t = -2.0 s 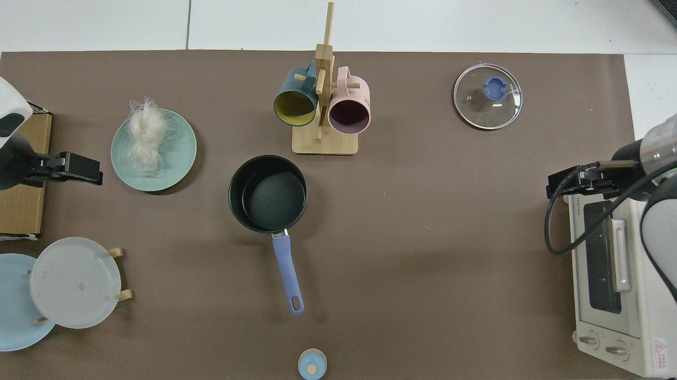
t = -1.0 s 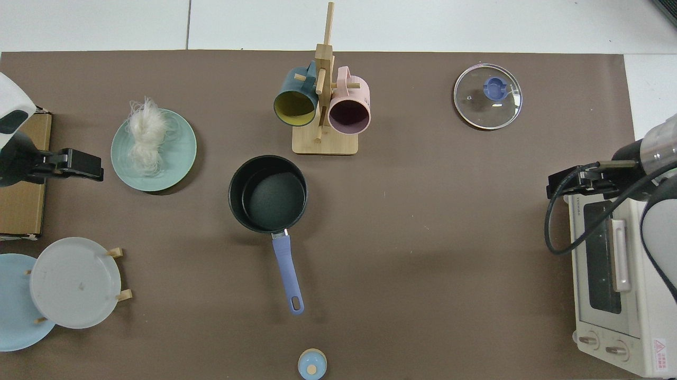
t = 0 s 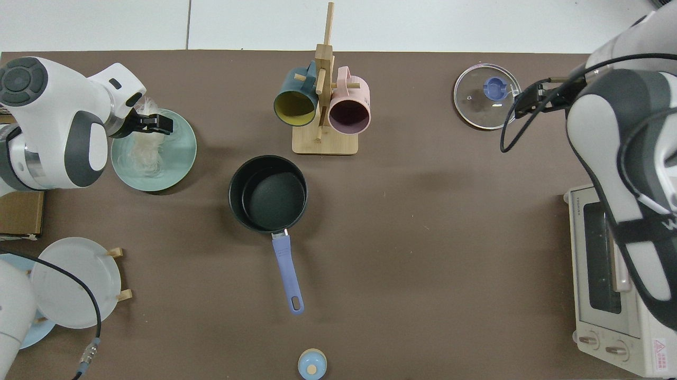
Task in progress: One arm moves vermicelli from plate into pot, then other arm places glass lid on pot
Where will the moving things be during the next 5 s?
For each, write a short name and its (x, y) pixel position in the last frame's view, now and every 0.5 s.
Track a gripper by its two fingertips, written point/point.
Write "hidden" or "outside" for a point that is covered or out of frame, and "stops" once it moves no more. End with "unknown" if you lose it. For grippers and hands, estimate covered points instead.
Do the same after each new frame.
white vermicelli bundle: (146, 137) (146, 137) (147, 139) (161, 143) (200, 160) (247, 190) (266, 199) (269, 195) stops
glass lid with blue knob: (488, 96) (488, 96) (488, 96) (488, 96) (488, 96) (489, 96) (492, 94) (516, 96) (542, 146) (540, 180) (394, 223)
robot's left gripper: (169, 131)/(129, 131) (173, 138)/(138, 137) (163, 139)/(146, 138) (165, 134)/(147, 133) (224, 160)/(205, 161) (275, 190)/(257, 192) (278, 194)/(261, 196) (278, 188)/(257, 190) (252, 169)/(209, 174) (150, 158)/(101, 156) (90, 177)/(32, 175)
robot's right gripper: (557, 105)/(511, 105) (511, 89)/(474, 89) (512, 85)/(476, 85) (510, 88)/(474, 89) (511, 89)/(475, 90) (512, 87)/(480, 87) (509, 85)/(486, 85) (549, 82)/(520, 81) (586, 141)/(552, 141) (527, 174)/(494, 175) (405, 212)/(371, 213)

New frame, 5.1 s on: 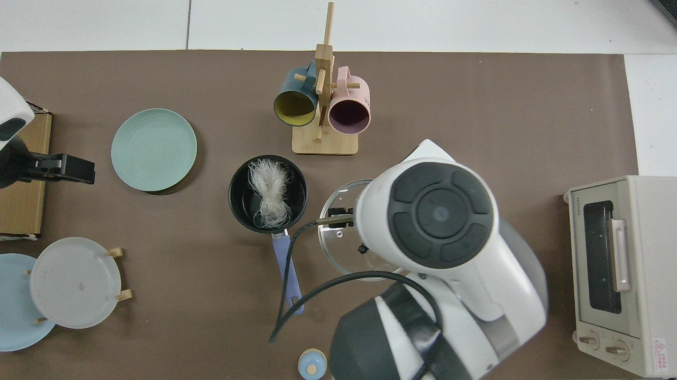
glass lid with blue knob: (369, 230) hidden (275, 196) (272, 194) stops
robot's right gripper: (389, 216)/(355, 218) (305, 204)/(275, 207) (281, 184)/(253, 188) (279, 179)/(253, 185) (278, 180)/(252, 188) (280, 181)/(255, 190) (279, 182)/(254, 191) (279, 182)/(254, 191) (285, 178)/(246, 192) (318, 150)/(270, 161) (456, 152)/(399, 153)

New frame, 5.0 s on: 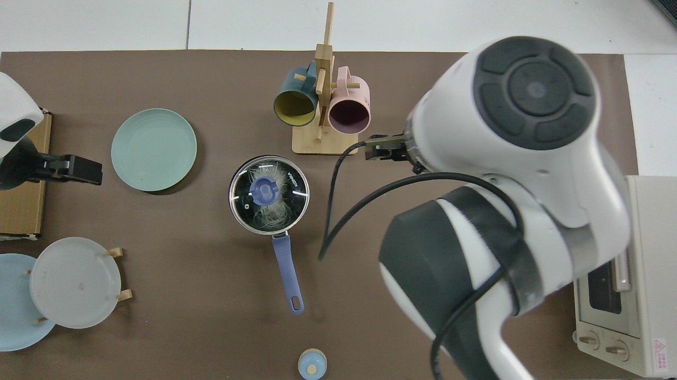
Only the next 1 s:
robot's right gripper: (465, 152)/(409, 152) (585, 170)/(529, 164) (604, 183)/(549, 178)

